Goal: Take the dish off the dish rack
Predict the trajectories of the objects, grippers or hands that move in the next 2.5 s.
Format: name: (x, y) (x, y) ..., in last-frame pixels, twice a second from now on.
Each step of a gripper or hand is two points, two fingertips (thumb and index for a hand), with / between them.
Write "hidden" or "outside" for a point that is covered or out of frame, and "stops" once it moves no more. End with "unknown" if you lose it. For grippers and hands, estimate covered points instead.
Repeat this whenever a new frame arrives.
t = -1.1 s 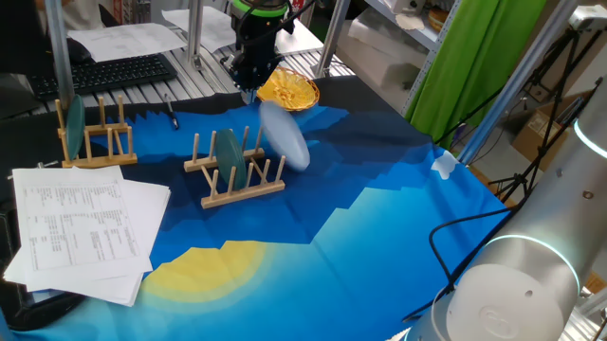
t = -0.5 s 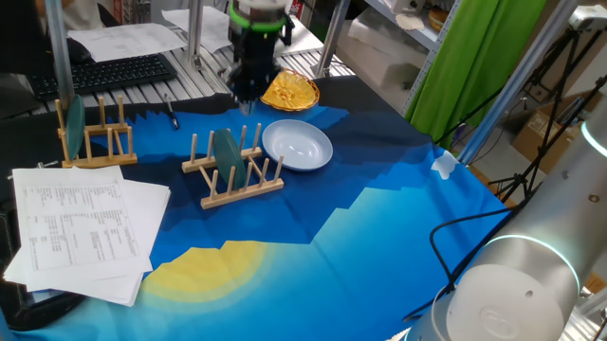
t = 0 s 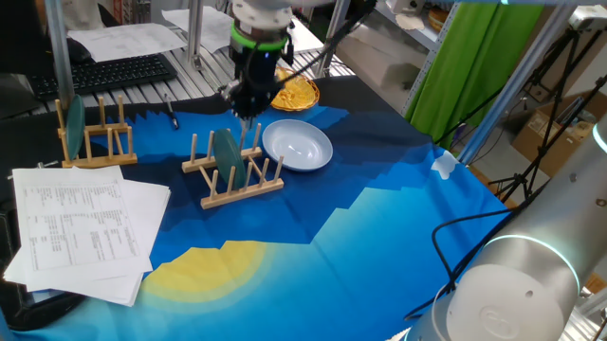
human hand: outside outside outside (72, 25)/(70, 34) (74, 23)/(71, 31) (124, 30)/(139, 31)
gripper: (244, 132)/(245, 131) (251, 161)/(255, 159) (257, 179)/(265, 175) (264, 192)/(274, 187) (259, 198)/(282, 188) (261, 205)/(288, 194)

